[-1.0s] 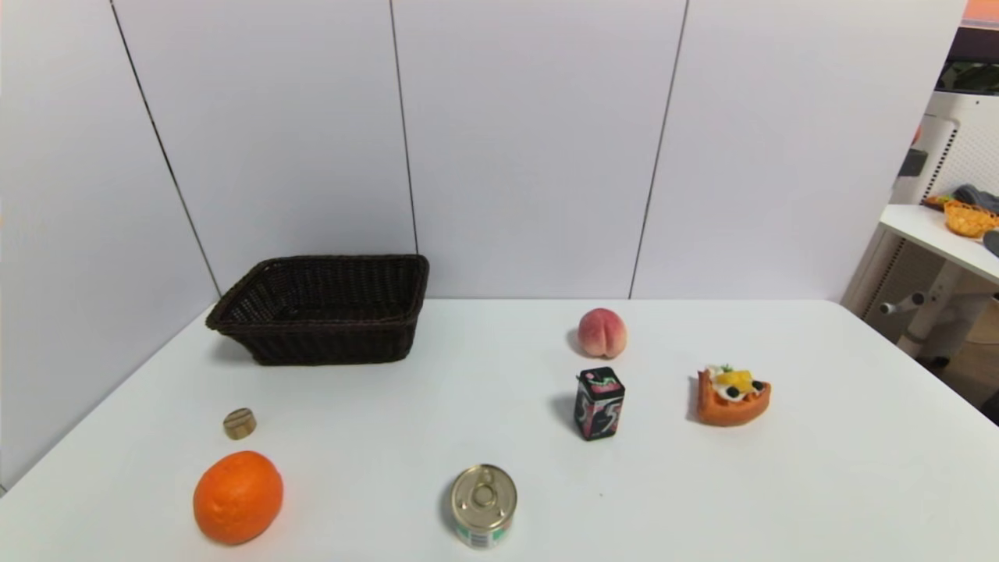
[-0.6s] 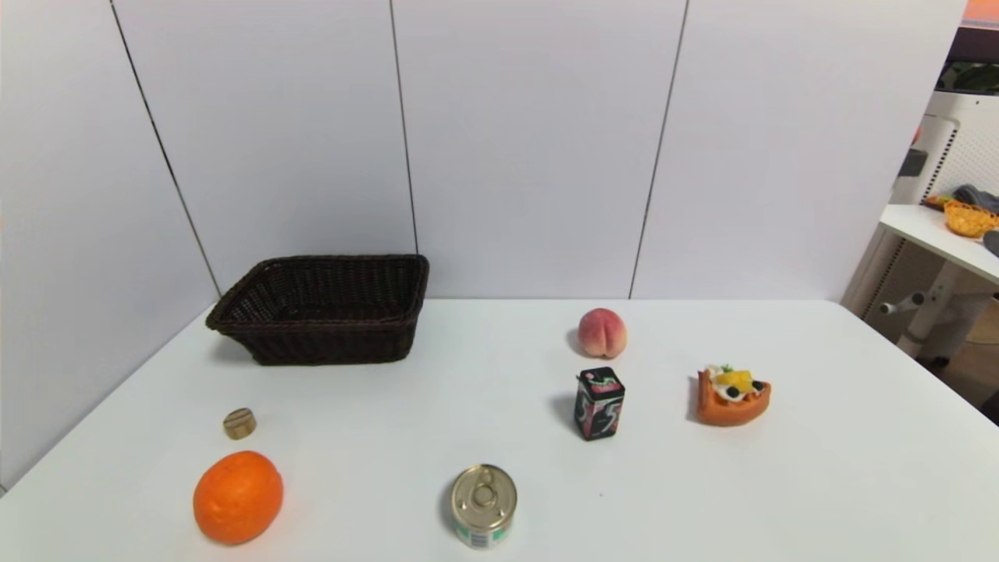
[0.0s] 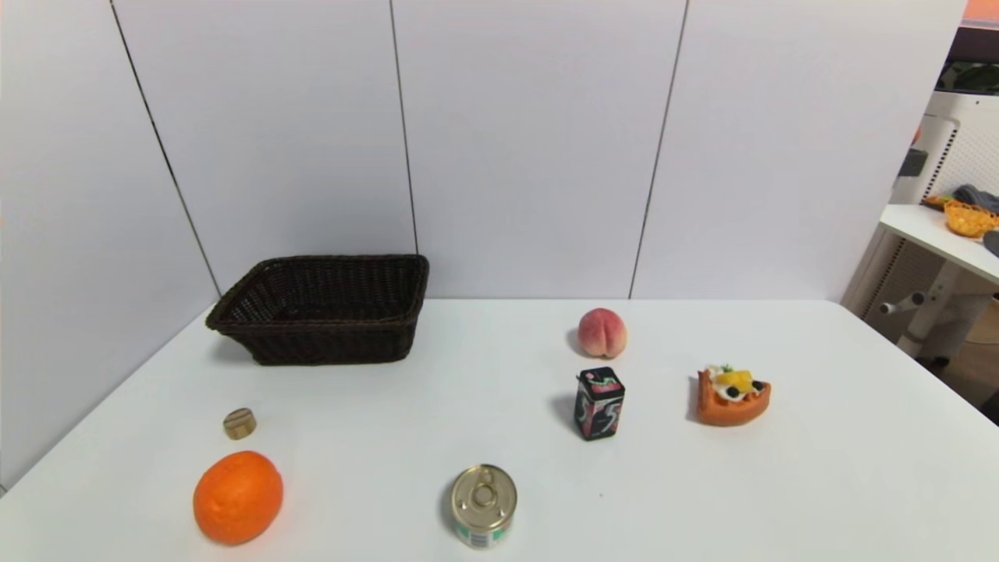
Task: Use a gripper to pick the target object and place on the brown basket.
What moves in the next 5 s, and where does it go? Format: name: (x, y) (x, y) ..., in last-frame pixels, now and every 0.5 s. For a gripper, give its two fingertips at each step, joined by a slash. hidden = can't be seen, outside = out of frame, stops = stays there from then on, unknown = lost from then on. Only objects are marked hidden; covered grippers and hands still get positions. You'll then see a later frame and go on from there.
robot's left gripper: outside outside outside outside/(21, 137) (104, 290)/(199, 297) (157, 369)/(240, 373) (197, 384)/(270, 388) (206, 403)/(277, 407) (207, 407)/(278, 410) (207, 415)/(277, 418) (225, 419)/(261, 421)

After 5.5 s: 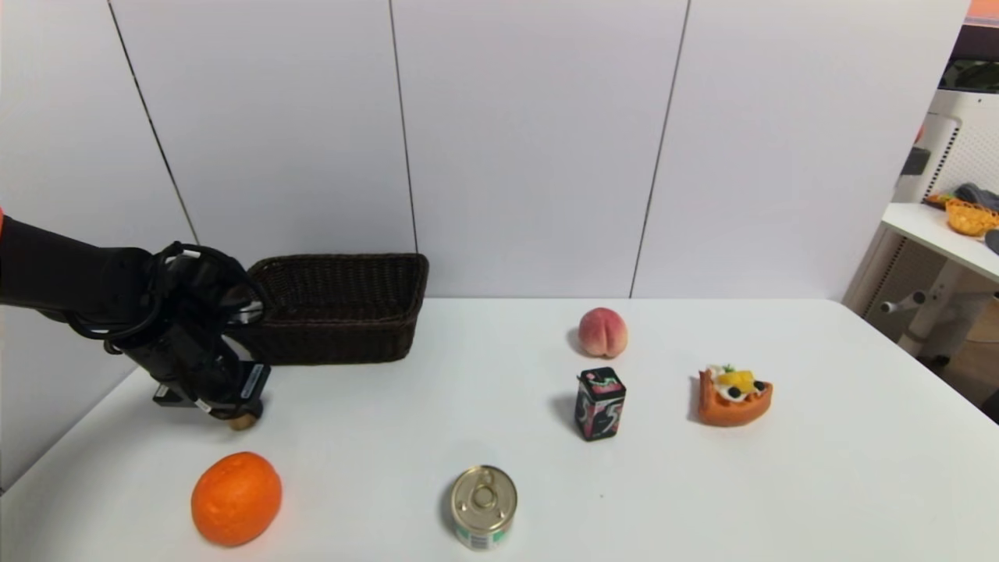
small brass-coloured cylinder: (240, 415) (239, 307) (239, 242) hidden hidden hidden hidden hidden hidden hidden hidden
robot's left gripper: (238, 407)/(258, 407) (221, 299)/(242, 300) (257, 241)/(276, 243) (299, 282)/(315, 284) (289, 285)/(329, 289) (219, 209)/(284, 220) outside/(103, 303) outside outside outside outside

